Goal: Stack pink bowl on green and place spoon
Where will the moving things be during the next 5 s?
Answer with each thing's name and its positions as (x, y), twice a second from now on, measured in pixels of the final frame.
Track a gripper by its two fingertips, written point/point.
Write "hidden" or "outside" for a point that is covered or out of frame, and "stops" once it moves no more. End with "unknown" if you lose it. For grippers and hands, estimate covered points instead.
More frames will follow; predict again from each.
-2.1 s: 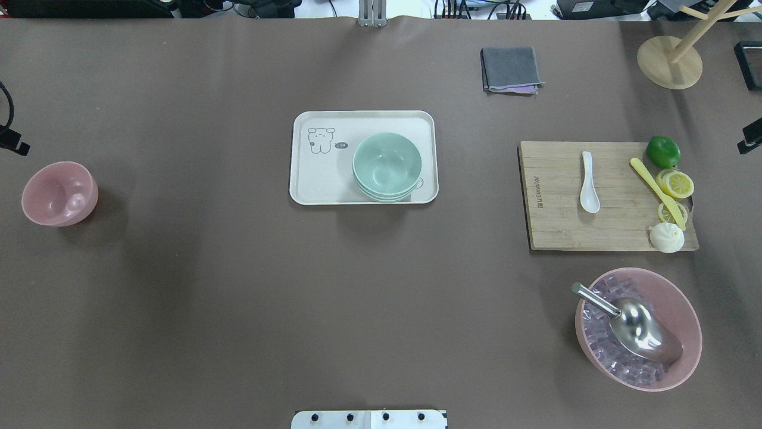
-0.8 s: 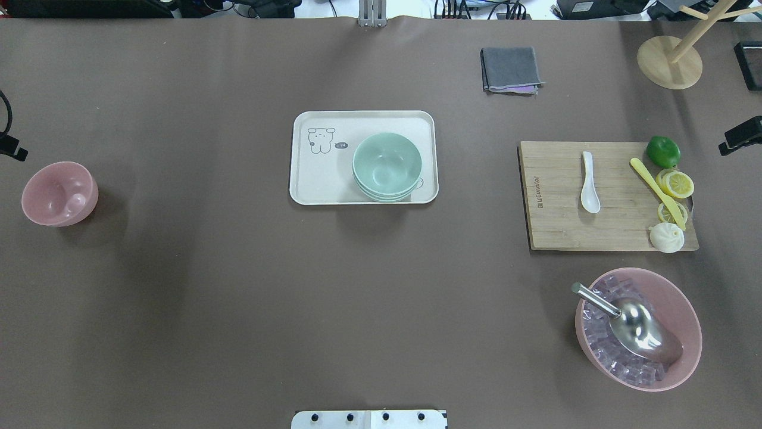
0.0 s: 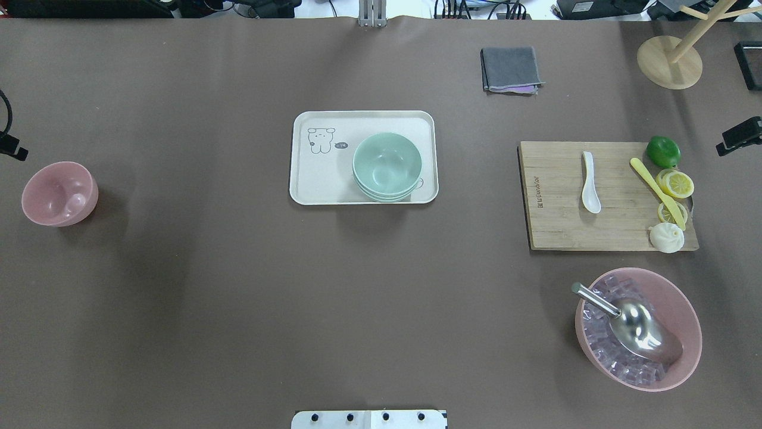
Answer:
white ceramic spoon: (589, 187) (589, 187) (589, 187) (590, 187) (590, 189) (591, 191) (591, 190) (589, 184) (587, 181) (567, 157) (539, 137)
robot's left gripper: outside/(32, 155) outside/(34, 154) outside/(36, 153) outside/(36, 153) outside/(36, 153) outside/(38, 153) outside/(38, 153) (5, 139)/(46, 142) (10, 133)/(52, 135) (18, 153)/(59, 155) (39, 167)/(74, 169)
robot's right gripper: (722, 151)/outside (714, 152)/(759, 148) (646, 154)/(690, 155) (594, 161)/(634, 166) (581, 170)/(611, 173) (581, 174)/(604, 177) (586, 175)/(597, 177) (585, 166)/(593, 167) (584, 165)/(592, 166) (561, 136)/(569, 138) (538, 120)/(545, 122)

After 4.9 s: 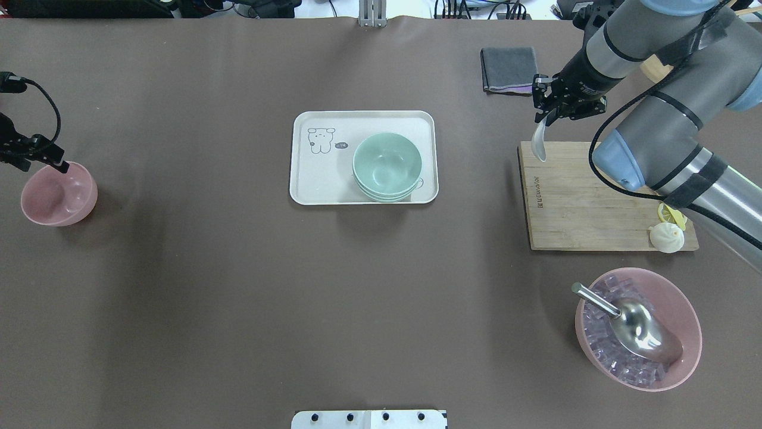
small pink bowl: (60, 194) (60, 194) (65, 190) (138, 131) (253, 132) (365, 134) (387, 139) (395, 140) (395, 150) (395, 157) (395, 157)
white ceramic spoon: (539, 137) (535, 136) (531, 135) (533, 133) (540, 138) (546, 143) (543, 144) (536, 144) (497, 136) (460, 131) (432, 143)
robot's left gripper: (37, 166)/(72, 168) (34, 176)/(67, 178) (42, 180)/(58, 181) (119, 129)/(120, 129) (271, 114)/(273, 114) (332, 138)/(333, 137) (356, 142)/(358, 142) (364, 145)/(365, 144) (339, 145)/(371, 140) (228, 121)/(268, 114) (196, 122)/(235, 117)
robot's right gripper: (539, 121)/(546, 123) (534, 119)/(541, 122) (530, 117)/(538, 119) (533, 116)/(541, 119) (545, 123)/(552, 126) (545, 124)/(553, 126) (542, 124)/(549, 126) (540, 126)/(548, 128) (521, 117)/(529, 120) (451, 109)/(458, 113) (399, 108)/(411, 116)

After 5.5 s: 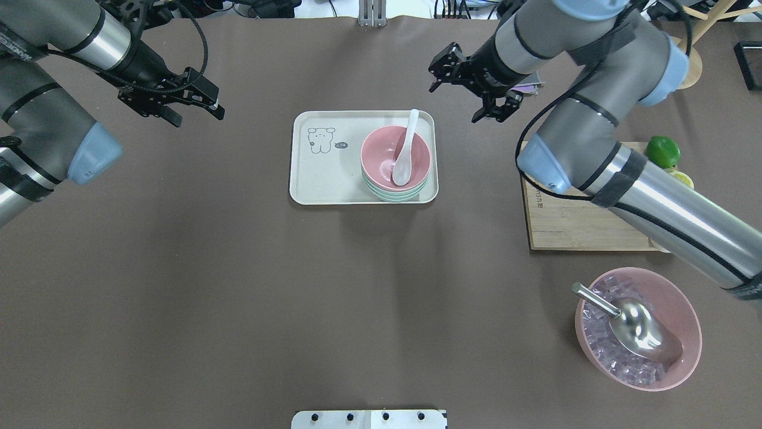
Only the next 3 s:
robot's left gripper: (189, 122)/(227, 116) (156, 113)/(194, 106) (46, 116)/(84, 120) outside outside outside outside
robot's right gripper: (435, 91)/(472, 118) (530, 65)/(568, 91) (655, 93)/(696, 103) (747, 115)/outside outside stops

